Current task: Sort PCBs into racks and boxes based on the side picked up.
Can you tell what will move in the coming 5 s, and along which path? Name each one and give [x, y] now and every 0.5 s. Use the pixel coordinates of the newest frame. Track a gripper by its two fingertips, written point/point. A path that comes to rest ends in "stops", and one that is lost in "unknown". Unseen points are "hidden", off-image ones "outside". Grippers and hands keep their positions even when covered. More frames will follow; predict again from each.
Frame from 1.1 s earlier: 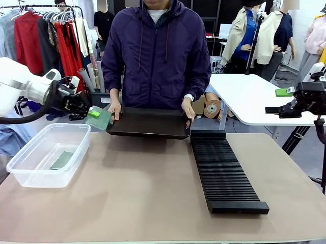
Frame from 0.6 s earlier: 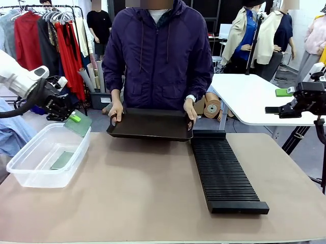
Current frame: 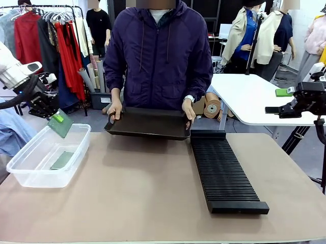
green circuit board: [60, 124] [61, 132] [63, 142] [66, 150] [65, 155] [63, 158] [61, 161] stops
robot's left gripper: [62, 121]/[61, 121] [62, 129]/[61, 129] [65, 139]/[64, 139] [68, 149]/[67, 149] [68, 154]/[68, 155] [68, 153]/[65, 154] [68, 144]/[56, 147] [67, 135]/[48, 139] stops

